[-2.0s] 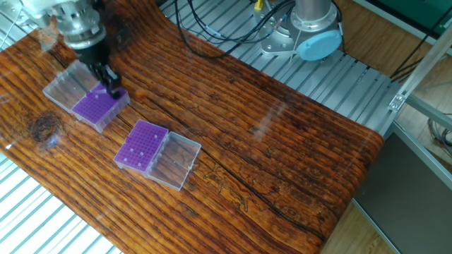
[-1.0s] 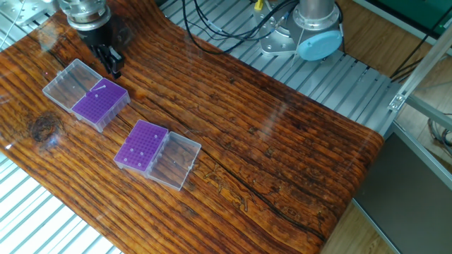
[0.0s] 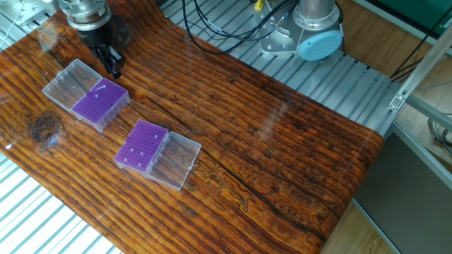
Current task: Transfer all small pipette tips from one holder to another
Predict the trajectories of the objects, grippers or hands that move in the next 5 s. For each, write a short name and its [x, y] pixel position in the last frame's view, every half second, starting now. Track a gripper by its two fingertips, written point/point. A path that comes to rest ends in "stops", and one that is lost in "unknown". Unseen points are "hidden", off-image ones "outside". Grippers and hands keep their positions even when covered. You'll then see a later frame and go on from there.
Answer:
gripper: [134, 91]/[126, 84] [132, 83]/[126, 77] [126, 77]/[126, 76] [121, 82]/[121, 82] [115, 85]/[114, 84] [128, 70]/[124, 66] [134, 60]/[132, 59] [133, 61]/[133, 61] [135, 65]/[135, 65] [141, 69]/[135, 67] [144, 74]/[136, 70]

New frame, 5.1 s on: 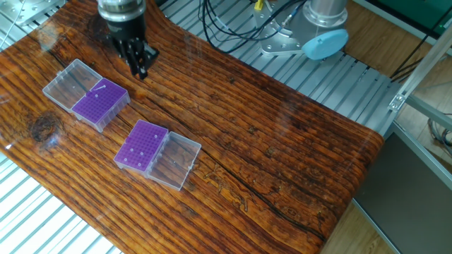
gripper: [145, 77]/[136, 73] [144, 98]/[136, 94] [146, 120]/[138, 115] [148, 137]/[138, 131] [148, 143]/[141, 139] [149, 146]/[142, 142] [149, 143]/[143, 139] [149, 143]/[142, 139] [147, 145]/[141, 141] [151, 137]/[145, 132] [154, 134]/[149, 130]

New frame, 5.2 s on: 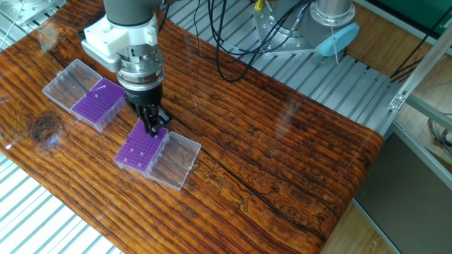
gripper: [155, 134]/[149, 130] [157, 135]/[151, 131] [159, 137]/[153, 133] [159, 139]/[153, 135] [159, 138]/[153, 134] [159, 137]/[153, 133] [157, 138]/[153, 135] [156, 138]/[155, 138] [153, 140]/[153, 139] [150, 136]/[150, 136] [147, 134]/[147, 134]

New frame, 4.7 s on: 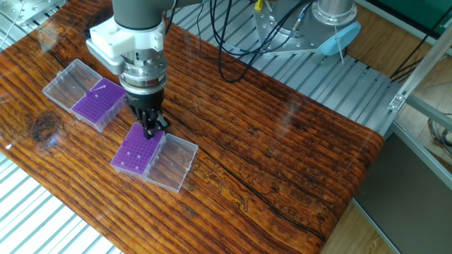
small clear pipette tip: [150, 140] [147, 137] [140, 131] [130, 121] [118, 110] [112, 102] [106, 96] stops
gripper: [150, 136]/[150, 135] [146, 132]/[145, 132] [139, 125]/[138, 125] [128, 117]/[127, 117] [119, 108]/[118, 108] [110, 97]/[110, 97] [106, 92]/[105, 92] stops

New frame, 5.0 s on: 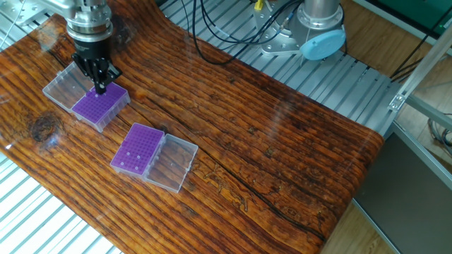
small clear pipette tip: [103, 95] [103, 95] [103, 95] [110, 93] [116, 91] [120, 90] [120, 90] [120, 90] [120, 90] hidden hidden
gripper: [103, 93]/[102, 93] [103, 94]/[102, 94] [103, 94]/[102, 94] [103, 94]/[102, 94] [103, 95]/[102, 95] [104, 94]/[104, 94] [108, 95]/[103, 92] [114, 96]/[106, 92] [118, 107]/[111, 103] [123, 127]/[115, 124] [129, 147]/[121, 143]

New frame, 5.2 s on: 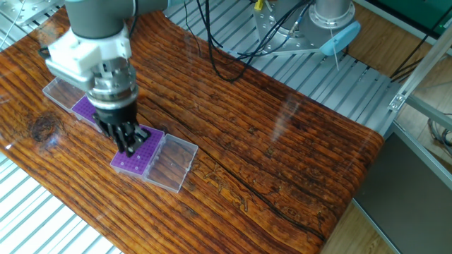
gripper: [131, 152]/[123, 147] [136, 162]/[128, 158] [138, 162]/[130, 158] [140, 160]/[132, 156] [143, 157]/[135, 153] stops

